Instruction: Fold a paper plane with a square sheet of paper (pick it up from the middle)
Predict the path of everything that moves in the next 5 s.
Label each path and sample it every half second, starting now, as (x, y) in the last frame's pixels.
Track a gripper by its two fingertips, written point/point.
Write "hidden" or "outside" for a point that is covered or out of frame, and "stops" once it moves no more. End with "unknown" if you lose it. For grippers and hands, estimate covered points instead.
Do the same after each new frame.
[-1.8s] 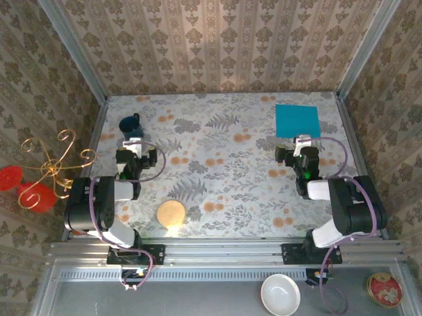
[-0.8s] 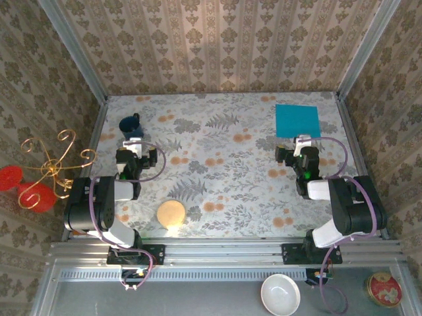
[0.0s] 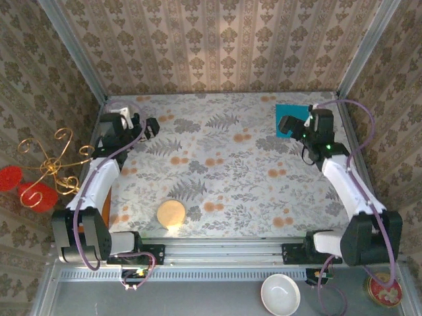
teal square paper sheet: (297, 121) (297, 121) (297, 121) (296, 123) (279, 137) (256, 154) (243, 159) (241, 163) (235, 172) (231, 176) (231, 176)
robot's left gripper: (135, 129)/(155, 122) (177, 136)/(196, 135) (187, 141)/(206, 140) (189, 144)/(207, 143) (188, 148)/(207, 145) (186, 148)/(204, 143) (196, 156)/(213, 150) (203, 160)/(220, 152) (207, 166)/(224, 160) (215, 170)/(231, 165) (217, 172)/(233, 167)
robot's right gripper: (287, 120)/(309, 129) (276, 120)/(294, 131) (271, 118)/(289, 127) (271, 123)/(286, 132) (255, 141)/(270, 149) (226, 160)/(238, 169) (247, 141)/(259, 148) (246, 149)/(259, 154) (238, 162)/(248, 172) (245, 168)/(253, 173) (245, 170)/(252, 175)

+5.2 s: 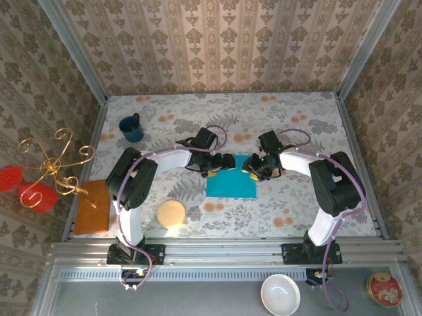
teal square paper sheet: (231, 176) (229, 173) (226, 172) (224, 170) (231, 145) (230, 146) (229, 147) (228, 149) (229, 154) (231, 159) (233, 164)
robot's left gripper: (217, 173)/(233, 168) (217, 173)/(233, 168) (216, 174)/(229, 170) (217, 168)/(222, 166) (227, 143)/(230, 141) (224, 143)/(227, 141) (220, 147)/(223, 145) (220, 147)/(223, 146) (220, 148)/(223, 145) (202, 156)/(217, 151) (194, 159)/(210, 153)
robot's right gripper: (244, 170)/(252, 175) (241, 169)/(246, 173) (235, 170)/(239, 173) (246, 161)/(254, 168) (239, 147)/(248, 156) (236, 141)/(241, 146) (238, 143)/(240, 145) (238, 145)/(240, 147) (239, 148)/(240, 149) (249, 144)/(249, 144) (229, 153)/(229, 153)

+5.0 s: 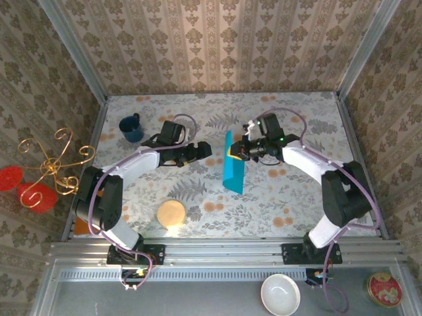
robot's left gripper: (194, 159)/(210, 153) (203, 168)/(218, 164) (213, 170)/(226, 167) (218, 171)/(227, 169) (218, 172)/(225, 170) stops
robot's right gripper: (229, 153)/(229, 153) (233, 164)/(233, 165) (235, 166)/(235, 166) (237, 166)/(237, 167) (242, 165)/(247, 168) (249, 156)/(254, 158) (248, 158)/(254, 160) (248, 159)/(253, 162) (243, 163)/(247, 165) (237, 170)/(239, 171) (238, 173)/(239, 174)

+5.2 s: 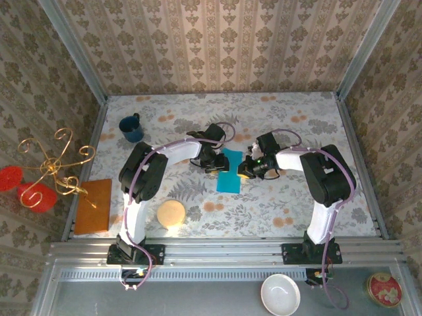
robot's left gripper: (217, 173)/(225, 173) (215, 161)/(223, 159) (228, 170)/(231, 170) (231, 172)/(233, 172) (228, 173)/(230, 173) (221, 174)/(222, 174) (206, 171)/(207, 171) (222, 169)/(223, 169) (204, 164)/(206, 163) (223, 164)/(225, 164) (206, 156)/(208, 155)

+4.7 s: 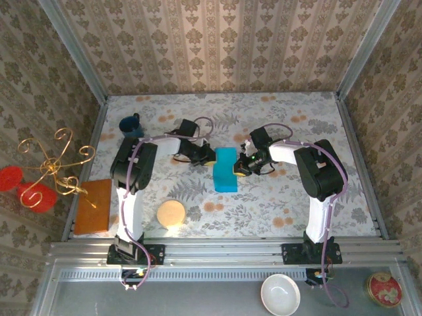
robot's left gripper: (215, 161)/(216, 161) (222, 158)/(223, 157) (214, 154)/(215, 153) (219, 154)/(220, 153) (216, 152)/(217, 152) (212, 149)/(213, 149) (224, 177)/(225, 176) (210, 185)/(211, 184) (222, 179)/(223, 179) (212, 194)/(213, 193) (205, 178)/(209, 177)

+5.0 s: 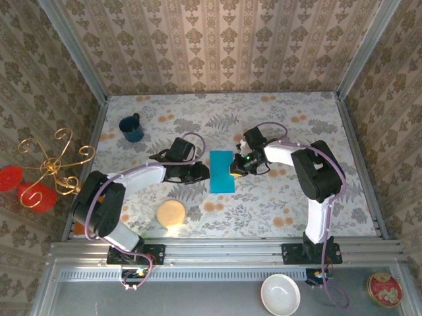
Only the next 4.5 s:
robot's left gripper: (206, 178)/(209, 177) (215, 169)/(216, 169) (217, 177)/(218, 176) (216, 185)/(216, 184) (212, 191)/(213, 191) (205, 183)/(208, 182) (210, 172)/(215, 171) (214, 168)/(217, 167) (211, 171)/(215, 170) (211, 172)/(215, 170)
robot's right gripper: (232, 173)/(232, 173) (230, 172)/(230, 172) (226, 173)/(226, 173) (226, 173)/(226, 173) (225, 173)/(226, 173) (223, 166)/(227, 168) (234, 172)/(242, 177) (235, 174)/(241, 178) (235, 182)/(241, 186) (229, 183)/(235, 186)

